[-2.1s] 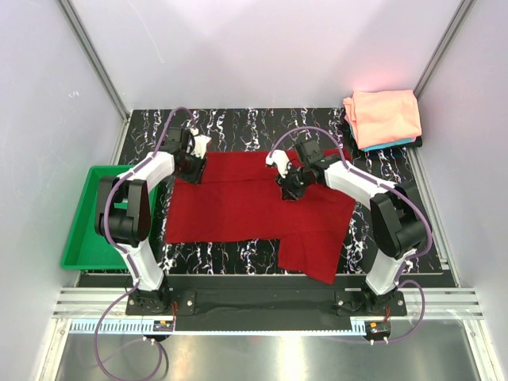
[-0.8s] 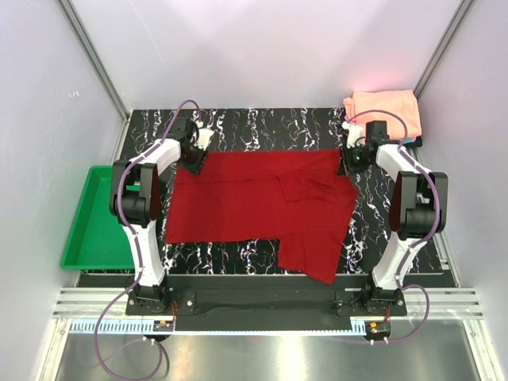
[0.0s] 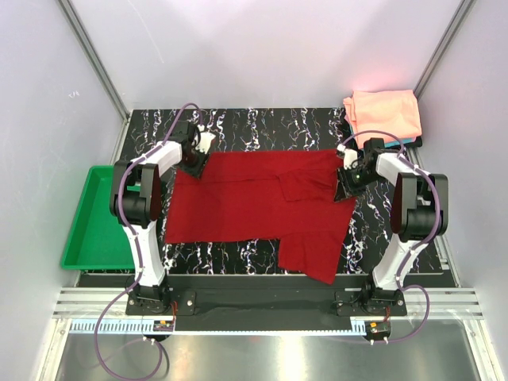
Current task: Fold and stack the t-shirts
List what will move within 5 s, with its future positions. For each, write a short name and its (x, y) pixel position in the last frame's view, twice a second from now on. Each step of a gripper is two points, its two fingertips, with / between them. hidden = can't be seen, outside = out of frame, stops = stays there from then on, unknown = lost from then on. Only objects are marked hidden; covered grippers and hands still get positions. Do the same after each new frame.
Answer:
red t-shirt: (268, 205) (268, 205) (268, 205) (268, 205) (268, 205) (268, 205) (267, 202) (266, 200) (266, 190) (268, 187) (269, 186)
robot's left gripper: (194, 175)/(200, 178) (194, 175)/(200, 178) (194, 175)/(201, 178) (194, 175)/(201, 178) (194, 175)/(201, 178) (194, 174)/(200, 177) (192, 162)/(199, 166) (188, 154)/(196, 159) (188, 147)/(196, 153) (184, 140)/(197, 149) (165, 156)/(182, 168)
robot's right gripper: (335, 200)/(338, 200) (335, 199)/(338, 198) (336, 198)/(336, 198) (336, 196)/(336, 196) (335, 203)/(335, 203) (330, 200)/(339, 198) (326, 163)/(335, 161) (325, 160)/(334, 158) (323, 148)/(333, 145) (326, 139)/(339, 135) (335, 174)/(345, 162)

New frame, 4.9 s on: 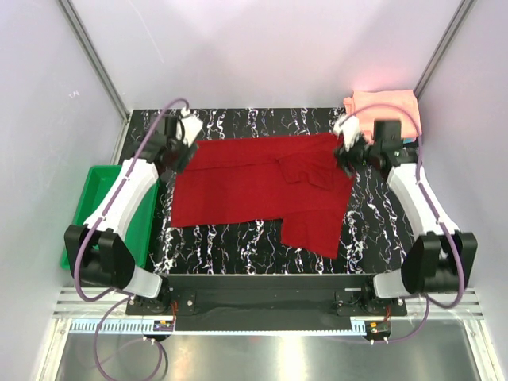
red t-shirt: (269, 186) (269, 186) (269, 186) (269, 186) (269, 186) (269, 186) (269, 186) (269, 186) (269, 186) (267, 180) (263, 168)
robot's left gripper: (164, 152)/(181, 163) (170, 183)/(191, 193) (174, 196)/(191, 204) (170, 200)/(186, 207) (167, 207)/(183, 211) (168, 212)/(184, 216) (172, 223)/(185, 226) (172, 225)/(181, 226) (175, 228)/(175, 228) (171, 203)/(171, 203) (171, 172)/(171, 172)
robot's right gripper: (336, 166)/(347, 154) (337, 250)/(339, 236) (339, 264)/(336, 251) (336, 260)/(333, 249) (334, 261)/(331, 254) (331, 255)/(331, 255) (331, 254)/(331, 254) (331, 253)/(331, 253) (330, 251)/(330, 251) (331, 210)/(331, 210) (337, 156)/(337, 156)

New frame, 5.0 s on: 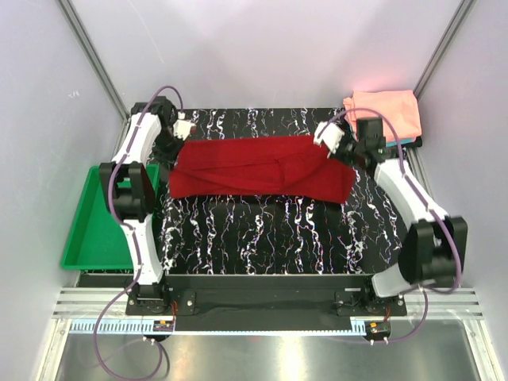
red t-shirt: (263, 167) (265, 162) (265, 162) (265, 162) (265, 162) (266, 164) (267, 167) (268, 167) (269, 168) (270, 170) (270, 177)
robot's left gripper: (171, 171)/(171, 171) (173, 156)/(173, 156) (164, 140)/(179, 150) (189, 165)/(201, 173) (190, 177)/(202, 183) (192, 186)/(203, 192) (182, 186)/(194, 198) (175, 200)/(182, 212) (179, 203)/(185, 213) (183, 211)/(183, 211) (192, 231)/(192, 231)
robot's right gripper: (337, 153)/(337, 153) (334, 122)/(334, 122) (333, 124)/(344, 113) (313, 142)/(324, 139) (309, 148)/(320, 146) (302, 143)/(316, 140) (304, 143)/(319, 140) (303, 142)/(318, 137) (301, 146)/(316, 140) (306, 148)/(321, 141) (305, 150)/(321, 146)

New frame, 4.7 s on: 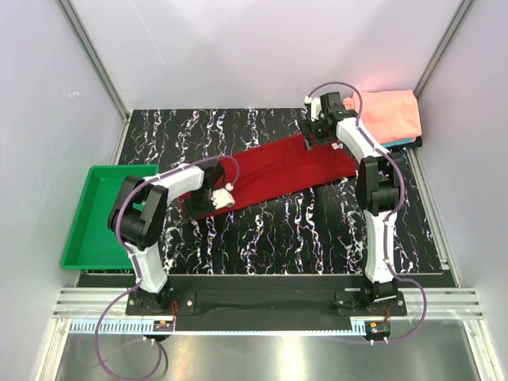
red t-shirt: (271, 174) (269, 180) (268, 186) (261, 184) (257, 189) (255, 193) (259, 194) stops
robot's left gripper: (188, 222)/(188, 222) (197, 238)/(197, 238) (213, 245)/(213, 245) (233, 254)/(233, 254) (253, 256)/(253, 256) (266, 259)/(266, 259) (282, 261)/(282, 261) (284, 224)/(283, 244) (251, 174)/(263, 184) (247, 177)/(259, 182) (248, 179)/(260, 183)
robot's right gripper: (307, 149)/(323, 143) (304, 158)/(320, 155) (296, 158)/(311, 156) (279, 141)/(294, 142) (259, 136)/(270, 139) (262, 132)/(274, 134) (308, 113)/(323, 119) (306, 132)/(323, 136) (290, 149)/(306, 152) (277, 164)/(292, 169) (268, 162)/(282, 166)

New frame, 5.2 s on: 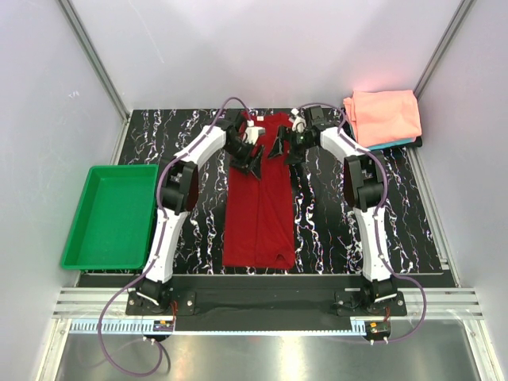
robot's left gripper: (247, 174)/(260, 178) (249, 168)/(261, 172) (245, 163)/(259, 168) (210, 204)/(224, 202) (207, 231)/(223, 226) (209, 244)/(223, 237) (211, 252)/(225, 244) (213, 253)/(227, 245) (218, 249)/(232, 242) (227, 255)/(242, 247) (229, 255)/(244, 247)
robot's right gripper: (270, 159)/(284, 163) (281, 149)/(296, 153) (288, 157)/(304, 161) (302, 209)/(314, 219) (294, 235)/(304, 245) (288, 251)/(295, 256) (286, 252)/(291, 256) (294, 251)/(294, 251) (300, 251)/(311, 258) (297, 250)/(309, 258) (295, 241)/(304, 247)

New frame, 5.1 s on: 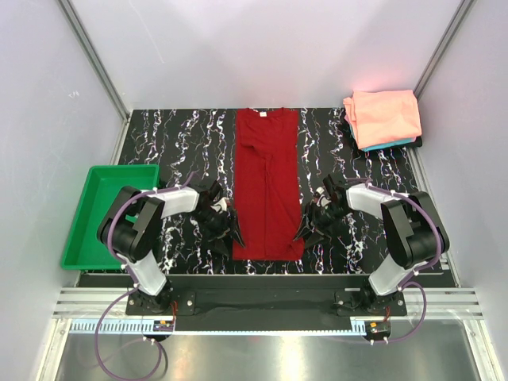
red t-shirt: (267, 185) (267, 185) (267, 185) (267, 185) (267, 185) (267, 177) (267, 160) (266, 157) stops
robot's left gripper: (229, 255)/(244, 247) (230, 255)/(245, 247) (231, 255)/(246, 248) (235, 259)/(245, 254) (237, 256)/(238, 256) (238, 237)/(238, 237) (238, 190)/(238, 190) (241, 175)/(241, 175) (225, 167)/(242, 165) (219, 202)/(236, 196) (228, 203)/(244, 193)
robot's right gripper: (295, 240)/(303, 246) (295, 244)/(305, 252) (296, 247)/(304, 252) (297, 248)/(301, 251) (299, 250)/(299, 250) (300, 234)/(300, 234) (297, 184)/(297, 184) (292, 167)/(292, 167) (289, 158)/(300, 161) (295, 191)/(306, 197) (290, 191)/(299, 199)

